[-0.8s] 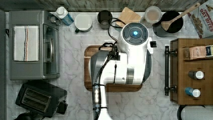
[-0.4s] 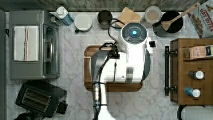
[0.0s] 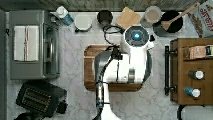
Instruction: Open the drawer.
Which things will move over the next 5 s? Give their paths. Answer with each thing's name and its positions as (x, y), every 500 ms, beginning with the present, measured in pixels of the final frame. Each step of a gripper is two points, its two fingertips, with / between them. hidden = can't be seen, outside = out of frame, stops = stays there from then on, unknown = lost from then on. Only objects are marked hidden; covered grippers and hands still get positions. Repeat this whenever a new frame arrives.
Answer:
wooden drawer with black handle: (190, 71) (190, 71) (190, 71) (190, 71) (190, 71) (190, 71) (190, 71) (189, 71) (185, 71) (174, 71) (160, 71)
gripper: (135, 59)/(119, 53) (150, 59)/(133, 57) (174, 63)/(157, 60) (183, 67)/(166, 65) (178, 67)/(161, 66) (176, 62)/(161, 61) (169, 66)/(155, 65) (168, 67)/(154, 67) (163, 66)/(150, 65) (151, 66)/(139, 62) (136, 66)/(123, 65)

